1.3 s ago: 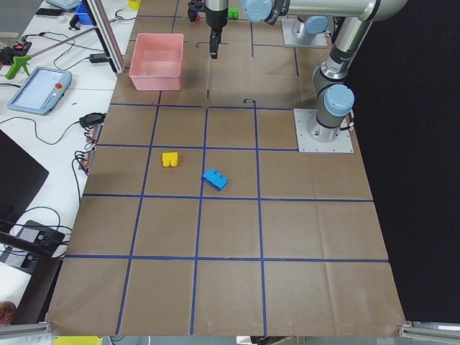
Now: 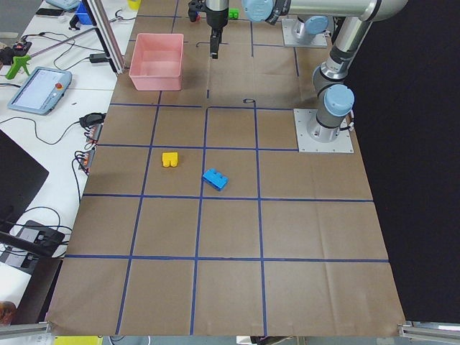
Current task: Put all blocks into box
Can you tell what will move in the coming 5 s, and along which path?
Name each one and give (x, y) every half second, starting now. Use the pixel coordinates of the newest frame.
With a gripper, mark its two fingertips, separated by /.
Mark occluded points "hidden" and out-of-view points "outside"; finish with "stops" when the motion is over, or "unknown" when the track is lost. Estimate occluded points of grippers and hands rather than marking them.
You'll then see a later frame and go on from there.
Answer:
robot's left gripper: (215, 59)/(218, 44) (212, 78)/(214, 62) (207, 120)/(215, 102) (199, 150)/(217, 135) (201, 159)/(219, 145) (198, 170)/(214, 156) (206, 175)/(220, 160) (206, 185)/(219, 170) (205, 185)/(218, 171) (206, 185)/(218, 171) (206, 185)/(215, 174)
robot's right gripper: outside outside outside outside (229, 2)/outside (232, 9)/(230, 1) (236, 12)/(236, 4) (236, 13)/(236, 5) (235, 14)/(235, 6) (234, 17)/(234, 9) (235, 18)/(235, 11)

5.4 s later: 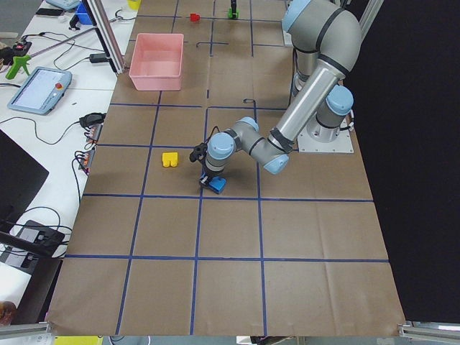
blue block: (213, 183) (198, 165) (181, 134) (169, 94) (163, 53) (161, 59) (160, 67) (159, 71) stops
robot's left gripper: (205, 184)/(214, 175) (193, 173)/(202, 163) (171, 140)/(180, 129) (159, 99)/(165, 89) (158, 60)/(160, 49) (154, 54)/(153, 44) (152, 62)/(152, 52) (148, 56)/(148, 42) (142, 73)/(143, 58) (140, 116)/(140, 99) (147, 145)/(147, 126)
robot's right gripper: (235, 19)/(235, 11) (236, 20)/(236, 13) (235, 18)/(235, 13) (233, 15)/(233, 10) (225, 4)/outside outside outside outside (166, 16)/(167, 13) (158, 39)/(161, 36) (158, 39)/(162, 35)

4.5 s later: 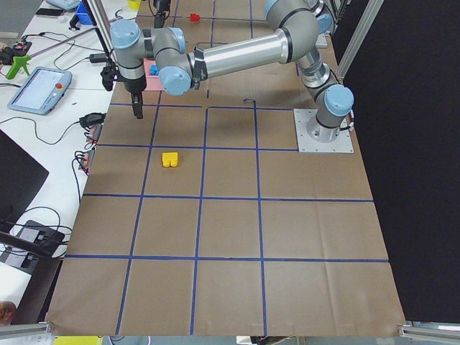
yellow block: (170, 160) (170, 160) (170, 160) (170, 160) (170, 160) (168, 157) (161, 148) (155, 139) (143, 102) (152, 67) (156, 59)
robot's left gripper: (141, 119)/(140, 101) (147, 147)/(147, 128) (159, 160)/(160, 142) (168, 163)/(170, 146) (171, 166)/(172, 149) (171, 166)/(172, 151) (169, 164)/(170, 153) (155, 147)/(157, 135) (138, 103)/(141, 92) (151, 62)/(152, 52) (157, 66)/(157, 58)
robot's right gripper: (158, 39)/(161, 37) (158, 39)/(162, 35) (163, 25)/(165, 19) (178, 1)/outside (187, 2)/outside (195, 11)/(195, 3) (200, 17)/(199, 9) (199, 19)/(199, 11) (197, 21)/(197, 12) (195, 23)/(195, 16) (195, 23)/(195, 19)

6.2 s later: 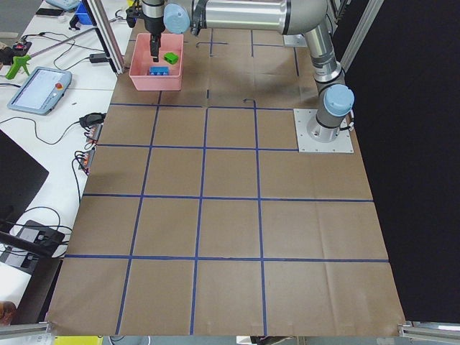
robot's left gripper: (157, 62)/(158, 48) (180, 61)/(183, 47) (197, 57)/(200, 42) (202, 55)/(205, 41) stops
robot's right gripper: (188, 6)/(189, 3) (177, 14)/(179, 12) (162, 37)/(164, 36) (160, 43)/(163, 41) (162, 38)/(167, 35) (168, 28)/(172, 23) (190, 7)/outside outside outside outside outside

